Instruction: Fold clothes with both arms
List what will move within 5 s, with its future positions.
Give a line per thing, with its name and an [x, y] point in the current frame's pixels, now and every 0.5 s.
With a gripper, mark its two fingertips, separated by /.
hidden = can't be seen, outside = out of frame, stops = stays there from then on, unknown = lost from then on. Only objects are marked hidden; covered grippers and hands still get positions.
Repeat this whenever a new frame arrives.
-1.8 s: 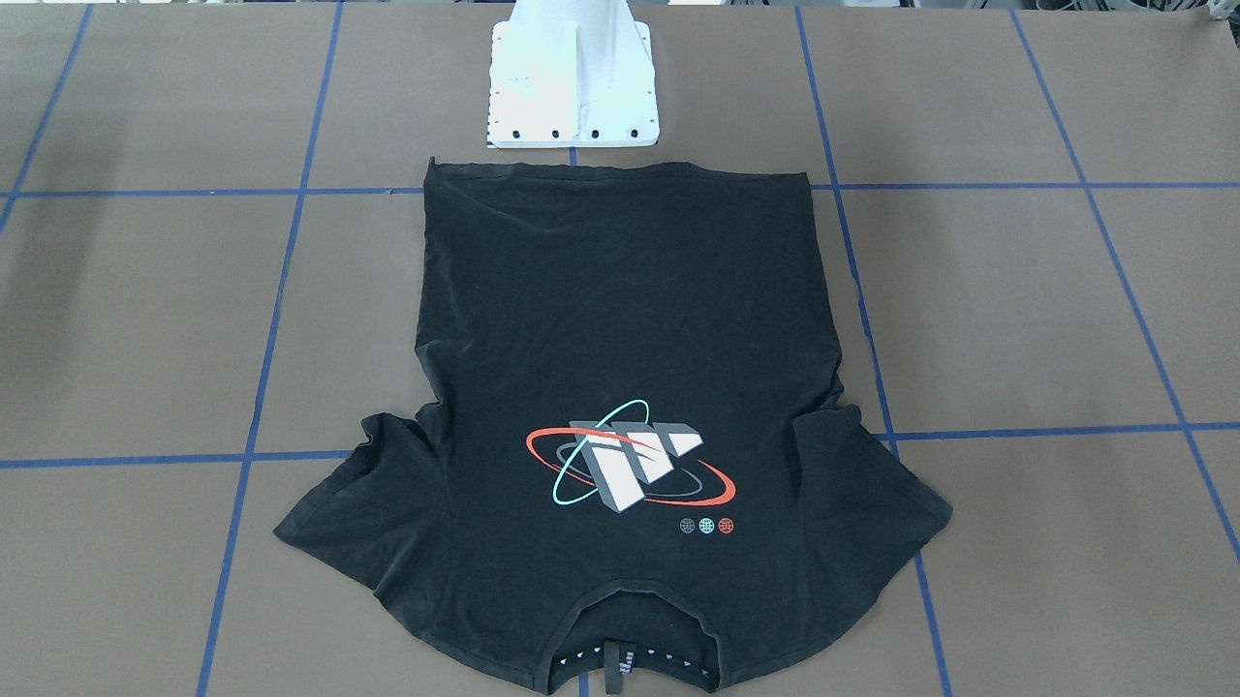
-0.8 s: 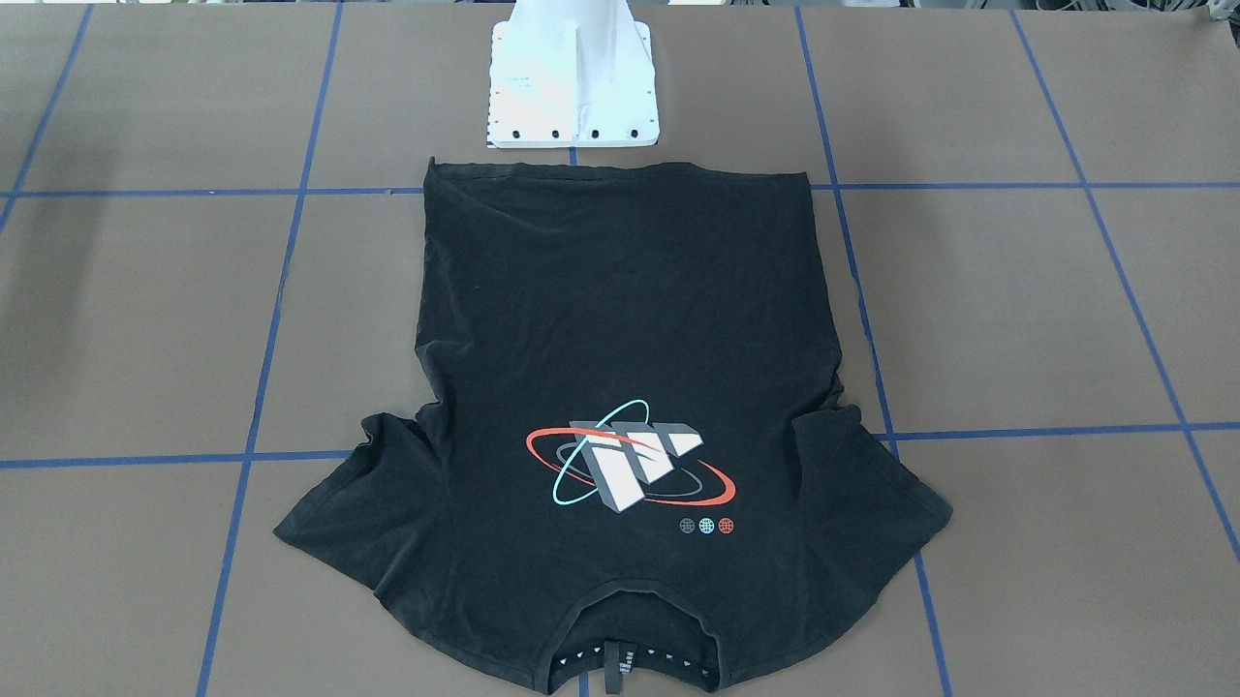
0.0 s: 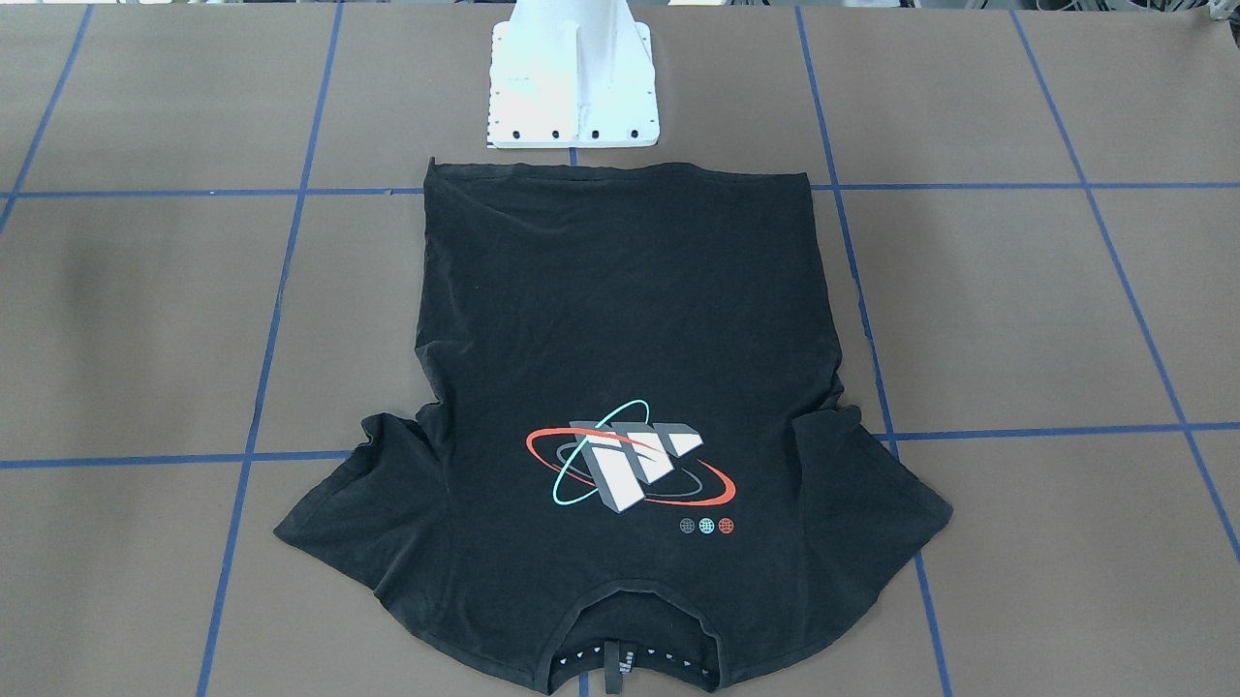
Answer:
robot's left gripper: outside outside outside/[1158, 374] [1215, 409]/[1135, 374] stops
robot's right gripper: outside [69, 385]/outside [188, 467]/[102, 496] [298, 519]/[223, 538] [324, 525]/[259, 542] [321, 526]/[273, 538] [317, 529]/[288, 537] [305, 535]/[304, 536] [346, 537]/[345, 537] [464, 526]/[463, 526] [529, 529]/[528, 529]

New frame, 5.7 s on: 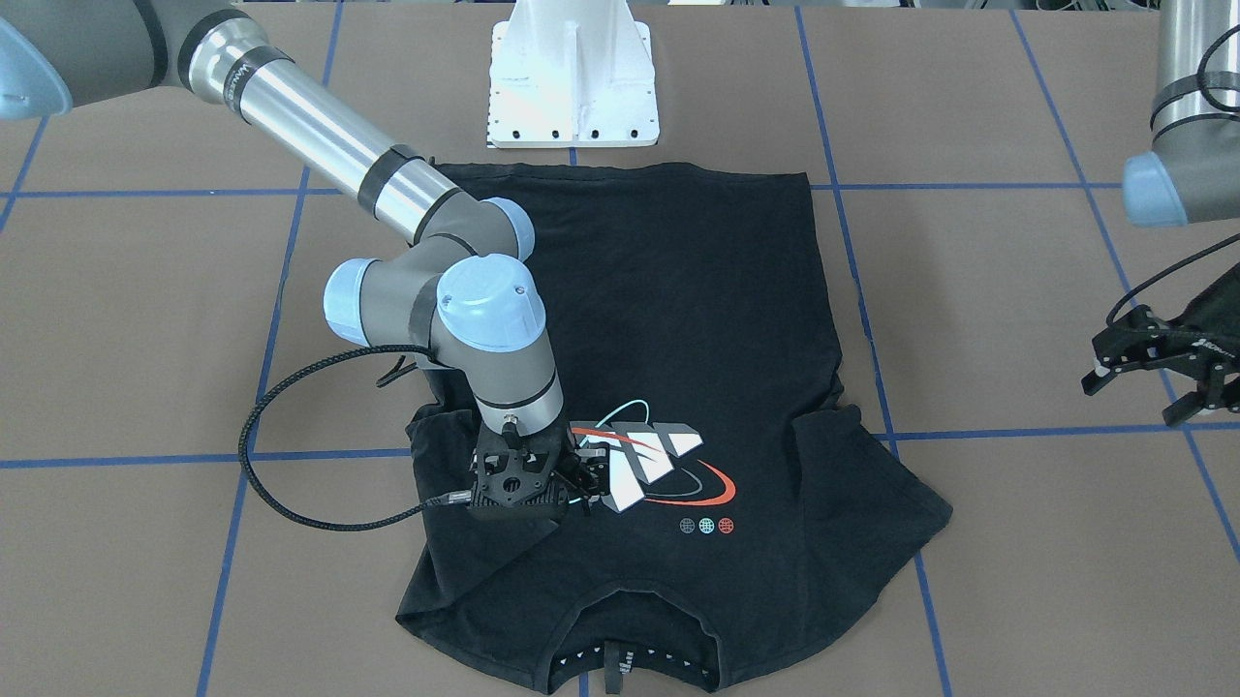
robot's left gripper: [1163, 421]/[1086, 391] [1081, 456]/[1008, 439] [1015, 503]/[945, 492] [987, 513]/[930, 505] [972, 518]/[921, 511] [962, 522]/[924, 516] [957, 521]/[926, 517] [941, 518]/[939, 518] [939, 523]/[939, 522] [848, 533]/[848, 533] [716, 502]/[714, 502]
robot's right gripper: [584, 511]/[529, 513] [552, 496]/[470, 502] [405, 456]/[320, 472] [361, 444]/[275, 463] stops

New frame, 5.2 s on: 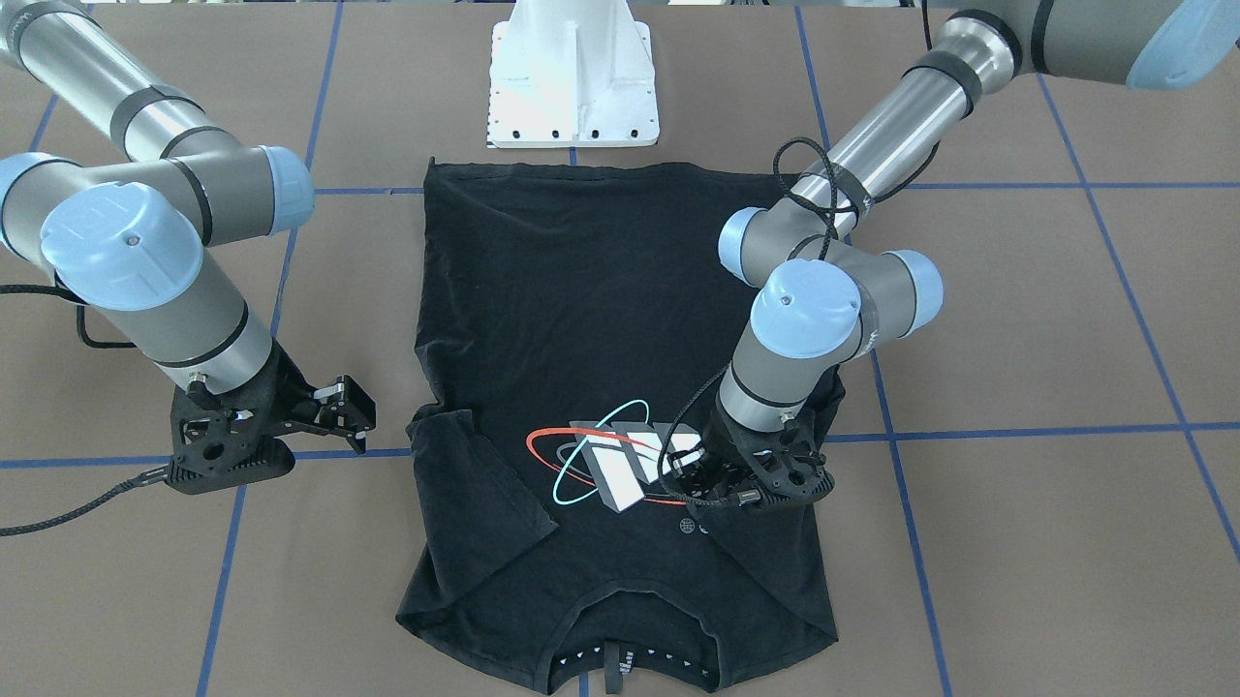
robot's left gripper: [710, 497]/[703, 499] [751, 468]/[684, 471] [826, 376]/[759, 368] [849, 287]/[788, 275] [850, 222]/[795, 211] [826, 191]/[775, 183] [808, 184]/[771, 179] [805, 184]/[774, 180] [792, 184]/[787, 183] stops
robot's right gripper: [360, 447]/[275, 466] [371, 441]/[286, 458] [414, 347]/[338, 360] [417, 215]/[350, 224] [424, 147]/[361, 154] [427, 141]/[365, 149] [428, 141]/[365, 148] [428, 140]/[366, 147] [428, 139]/[366, 147] [436, 138]/[375, 144] [440, 152]/[384, 156]

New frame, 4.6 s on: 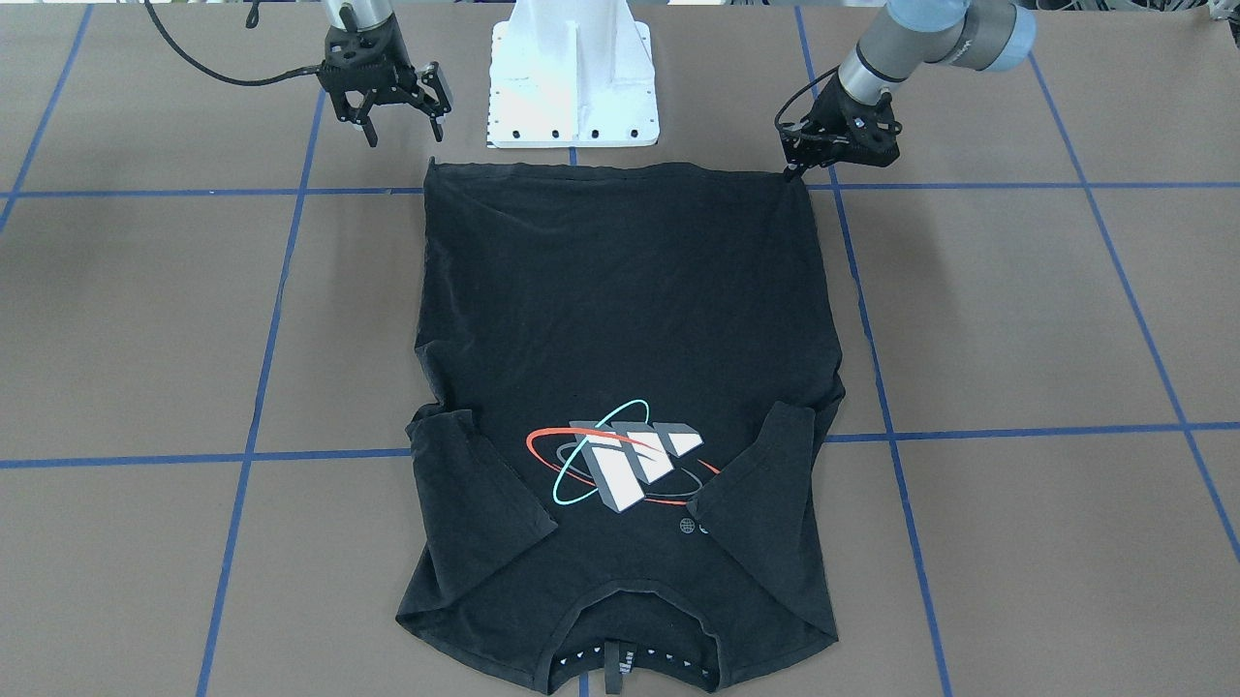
black printed T-shirt: [622, 420] [622, 420] [622, 420] [622, 420] [622, 420] [624, 413] [630, 391] [635, 366] [634, 352] [636, 365] [640, 398]
robot's left gripper: [788, 181]/[787, 181] [787, 181]/[786, 180] [787, 181]/[786, 181] [787, 181]/[786, 181] [788, 181]/[787, 181] [788, 181]/[786, 180] [783, 165]/[782, 164] [785, 92]/[784, 92] [795, 85]/[794, 85] [798, 170]/[797, 170] [820, 241]/[819, 241]
robot's right gripper: [438, 142]/[378, 147] [444, 156]/[391, 160] [449, 164]/[408, 167] [443, 167]/[415, 169] [441, 169]/[414, 171] [431, 169]/[428, 170] [435, 155]/[433, 155] [421, 104]/[420, 104] [417, 82]/[416, 83] [430, 159]/[428, 160] [429, 237]/[428, 237]

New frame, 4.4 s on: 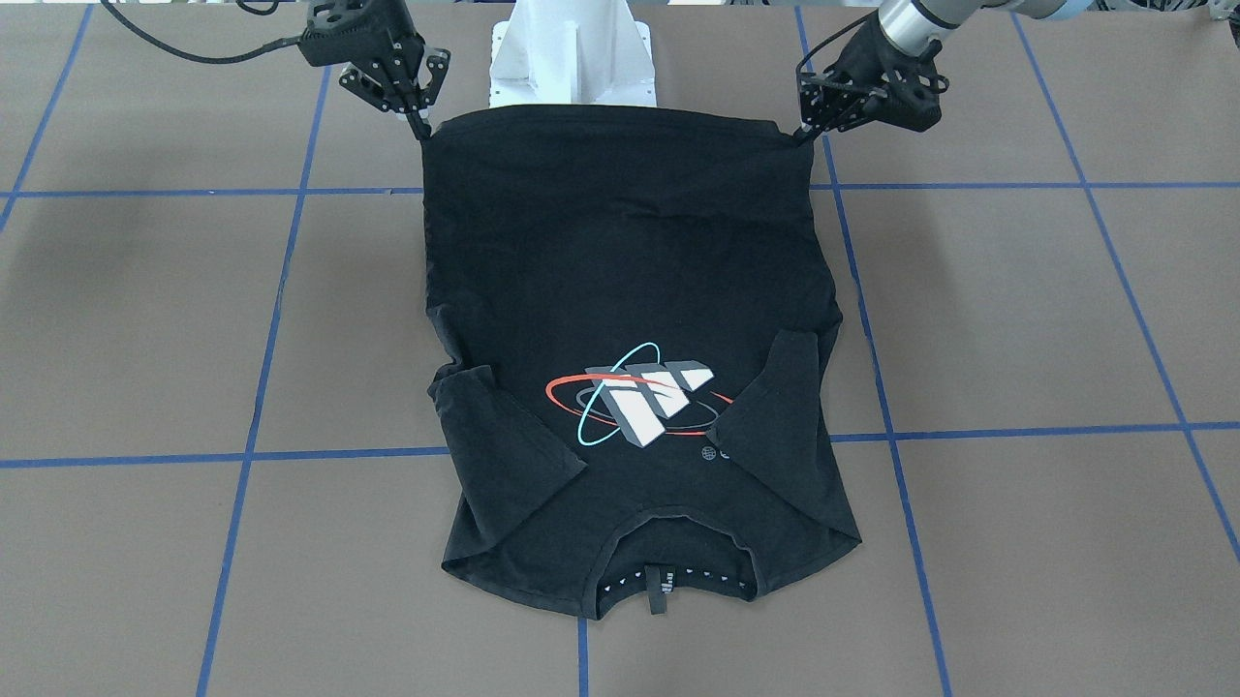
black printed T-shirt: [635, 356] [639, 389] [643, 422] [645, 442] [645, 450] [644, 456] [641, 461] stops
robot's left gripper: [799, 143]/[797, 143] [813, 229]/[811, 229] [842, 278]/[840, 278] [866, 344]/[864, 344] [860, 443]/[859, 443] [885, 487]/[883, 487] [885, 525]/[884, 525] [900, 537]/[896, 536] [957, 546]/[904, 537] [998, 462]/[918, 440] [969, 394]/[901, 371]
robot's right gripper: [426, 137]/[425, 137] [434, 218]/[433, 219] [417, 296]/[416, 296] [423, 374]/[422, 374] [421, 453]/[419, 453] [394, 512]/[392, 512] [387, 539]/[386, 539] [381, 552]/[377, 552] [412, 553]/[346, 551] [435, 526]/[348, 529] [443, 495]/[358, 502]

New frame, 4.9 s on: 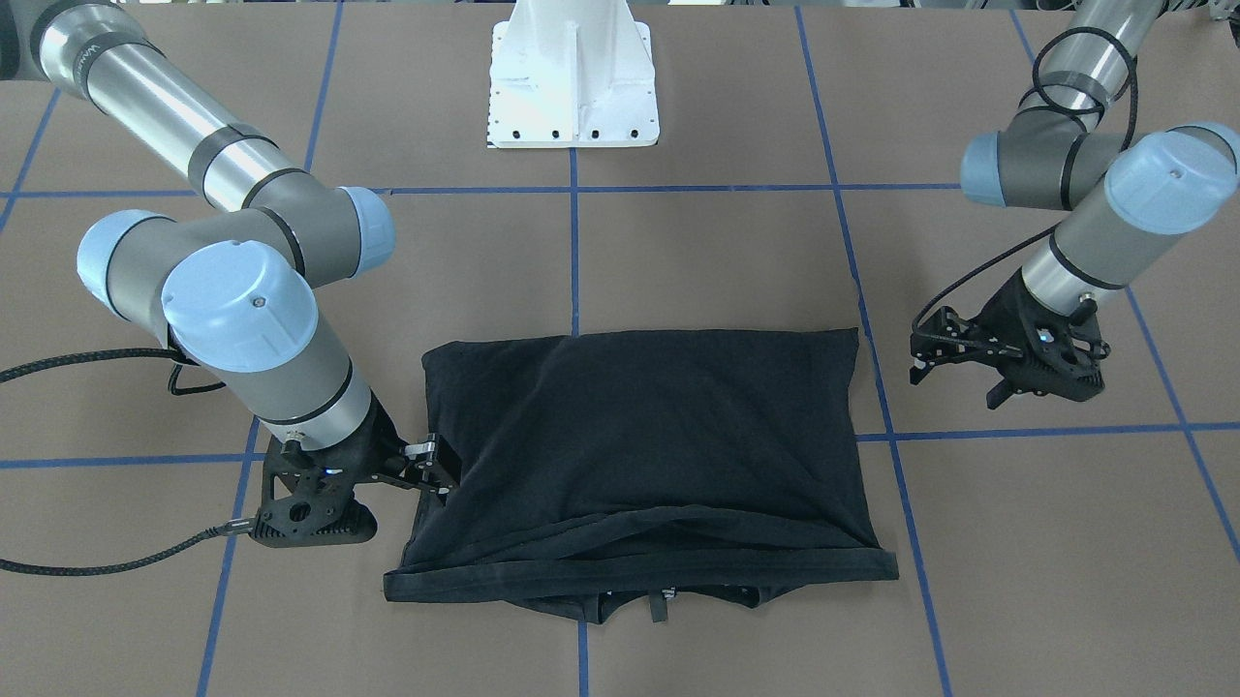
black printed T-shirt: [643, 467] [643, 467] [643, 467] [643, 467] [643, 467] [648, 468] [690, 483] [727, 499] [743, 520] [751, 531] [754, 532]
robot's left gripper: [984, 404]/[913, 381] [895, 355]/[837, 333] [867, 347]/[819, 328] [860, 349]/[823, 335] [849, 347]/[829, 339] [841, 337]/[840, 337] [904, 386]/[902, 385] [987, 524]/[985, 524] [1022, 624]/[1019, 623] [1099, 625]/[1019, 598] [1103, 586]/[1017, 555]
robot's right gripper: [441, 499]/[356, 505] [450, 488]/[366, 495] [451, 487]/[367, 494] [450, 486]/[366, 493] [451, 485]/[368, 492] [455, 482]/[372, 490] [464, 477]/[382, 485] [473, 472]/[391, 480] [477, 470]/[395, 479] [528, 482]/[448, 493] [589, 520]/[514, 533]

